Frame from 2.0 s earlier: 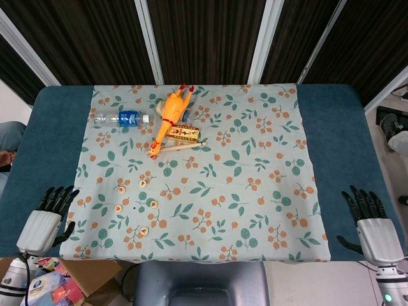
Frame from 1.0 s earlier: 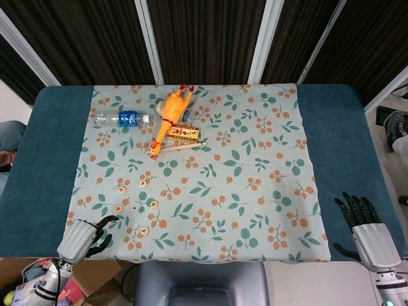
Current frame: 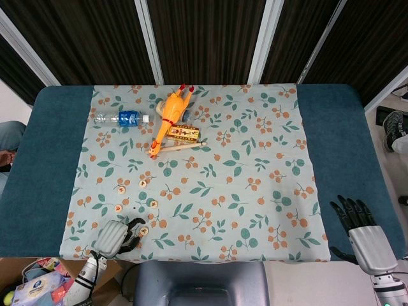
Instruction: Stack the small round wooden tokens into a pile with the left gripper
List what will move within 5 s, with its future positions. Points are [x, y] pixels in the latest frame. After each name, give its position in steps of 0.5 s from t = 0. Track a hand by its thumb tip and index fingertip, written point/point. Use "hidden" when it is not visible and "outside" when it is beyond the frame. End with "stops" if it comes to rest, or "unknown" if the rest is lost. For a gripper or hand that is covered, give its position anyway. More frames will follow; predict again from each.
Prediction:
round wooden token: [144, 231] [144, 231] [144, 232] [140, 228] [123, 210] [117, 206] [117, 207] [117, 207] hidden [117, 207] [117, 207]
left robot hand: [139, 237]/[145, 224] [142, 237]/[147, 226] [142, 237]/[146, 228] [138, 232]/[141, 223] [121, 214]/[124, 205] [116, 211]/[118, 202] [116, 211]/[119, 202] [124, 211]/[128, 200] [147, 211]/[152, 200] [150, 210]/[154, 199] [152, 209]/[156, 200]
human hand: [13, 153]/[11, 161] [13, 153]/[11, 161] [13, 153]/[11, 161] [13, 151]/[13, 158] [12, 143]/[19, 144] [11, 141]/[20, 142] [11, 144]/[19, 144] [12, 148]/[18, 146] stops

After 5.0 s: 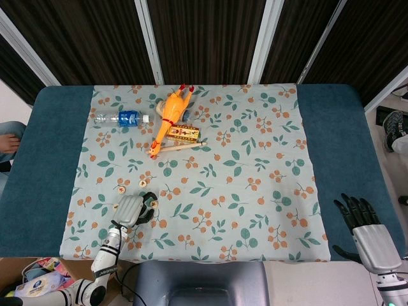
round wooden token: [154, 204] [154, 205] [146, 201] [128, 201] [117, 204] stops
left robot hand: [152, 209]/[156, 200] [153, 209]/[156, 201] [146, 205]/[148, 197] [127, 205]/[130, 197] [117, 208]/[118, 199] [115, 210]/[117, 201] [115, 209]/[118, 200] [114, 200]/[116, 190] [116, 189]/[118, 180] [119, 189]/[121, 180] [120, 193]/[122, 183]

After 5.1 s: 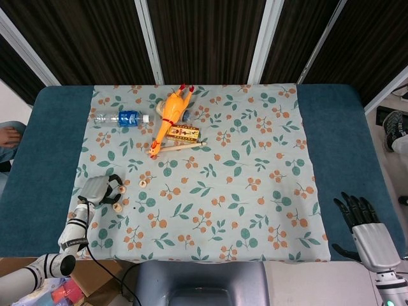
round wooden token with red mark: [122, 190] [122, 190] [122, 190] [121, 188] [115, 199] [115, 205] stops
left robot hand: [120, 194]/[122, 184] [121, 194]/[123, 185] [122, 194]/[122, 185] [120, 192]/[121, 184] [115, 204]/[116, 195] [114, 209]/[116, 201] [114, 210]/[116, 201] [115, 212]/[118, 201] [116, 218]/[121, 205] [117, 227]/[123, 212] [116, 223]/[122, 209]

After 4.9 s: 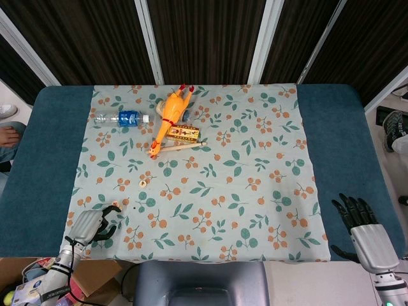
round wooden token: [143, 184] [143, 184] [143, 184] [143, 184] [143, 184] [143, 184] [144, 184] [137, 187] [119, 198] [114, 201] [113, 203]
left robot hand: [115, 226]/[120, 212] [122, 213]/[127, 197] [129, 185]/[131, 175] [137, 187]/[139, 177] [140, 188]/[143, 179] [142, 188]/[144, 180] [143, 188]/[145, 180] [137, 191]/[139, 183] [119, 202]/[120, 193] [114, 206]/[115, 197] [112, 207]/[114, 199]

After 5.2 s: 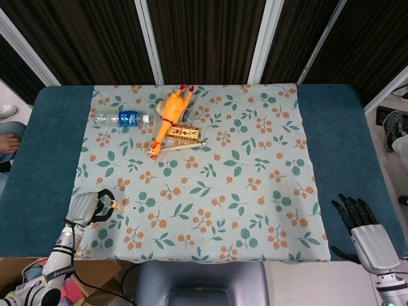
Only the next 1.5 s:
left robot hand: [112, 208]/[114, 200] [113, 208]/[115, 200] [113, 209]/[116, 200] [98, 205]/[101, 187]

